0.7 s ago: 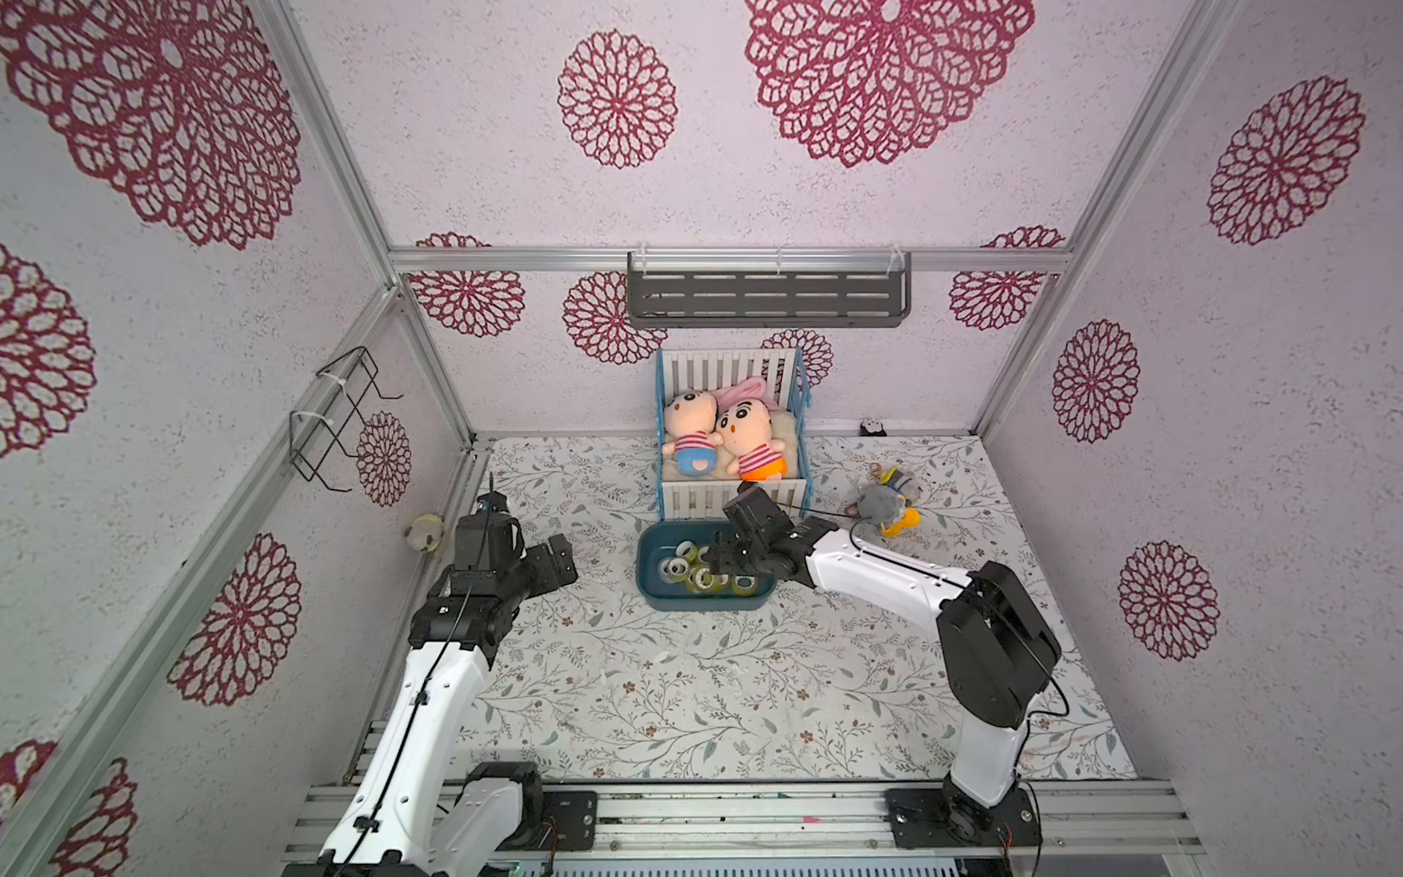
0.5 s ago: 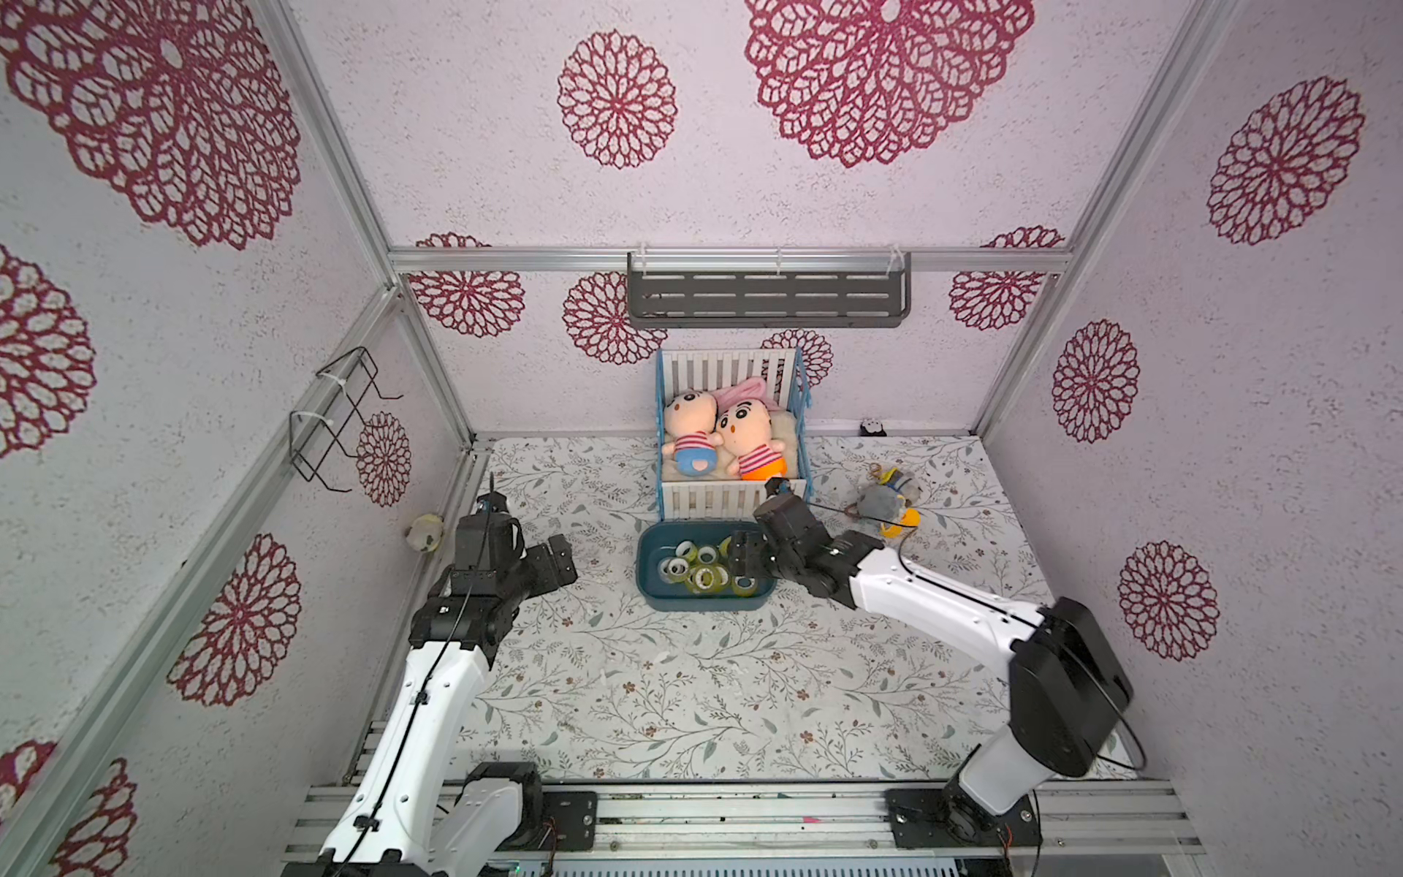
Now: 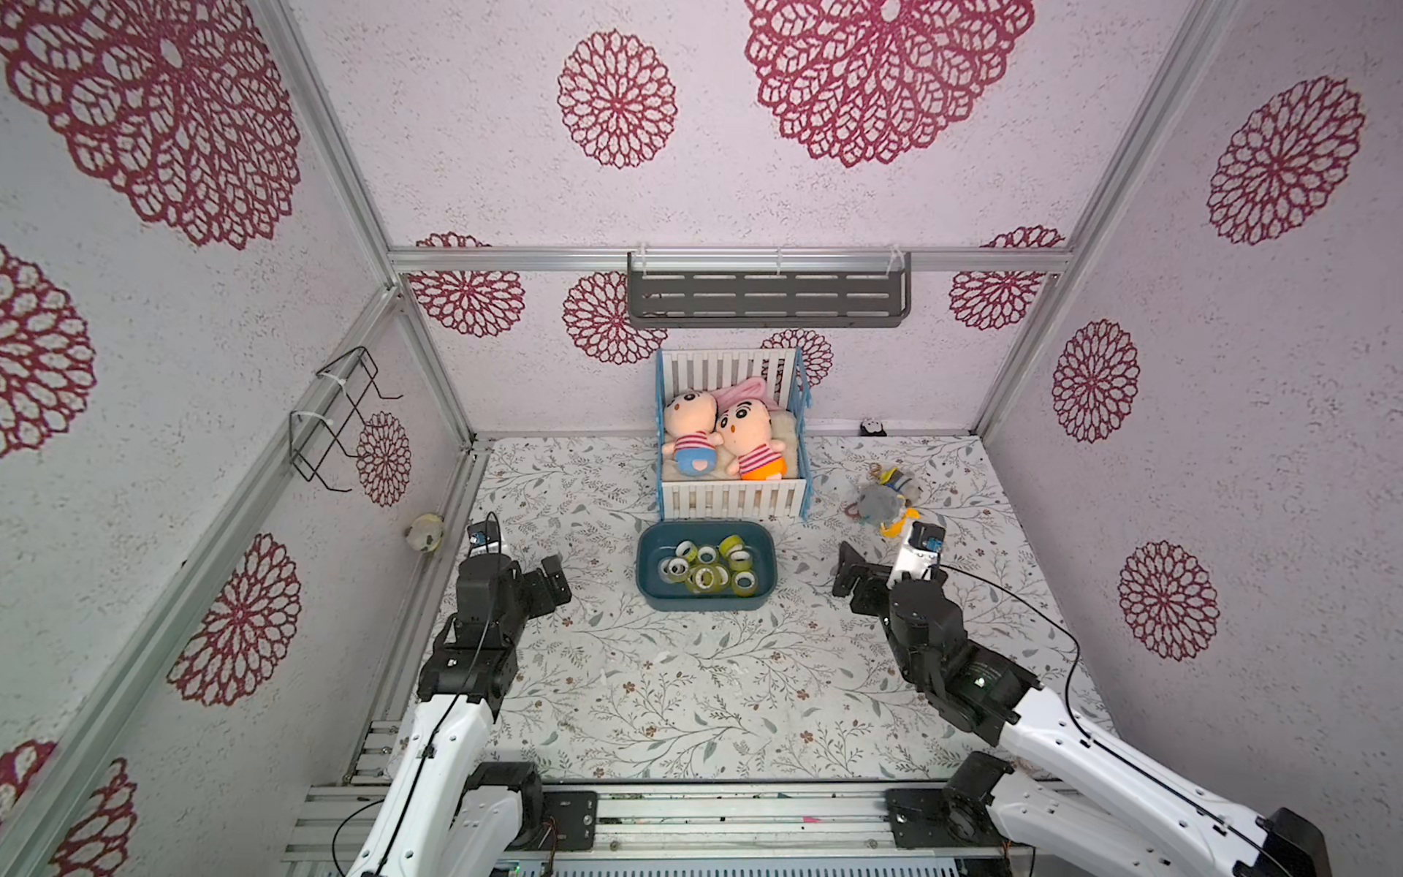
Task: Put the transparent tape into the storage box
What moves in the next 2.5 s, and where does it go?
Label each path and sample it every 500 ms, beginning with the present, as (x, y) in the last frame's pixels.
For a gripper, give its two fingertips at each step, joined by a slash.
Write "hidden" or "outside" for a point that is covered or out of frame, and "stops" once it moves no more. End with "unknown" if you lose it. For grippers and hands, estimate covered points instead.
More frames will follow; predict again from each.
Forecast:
robot's left gripper: (498, 578)/(556, 560) (473, 567)/(531, 548) (469, 563)/(524, 542) (481, 543)/(536, 530) stops
robot's right gripper: (843, 546)/(902, 556) (911, 565)/(976, 581) (923, 555)/(985, 571) (894, 539)/(952, 549) stops

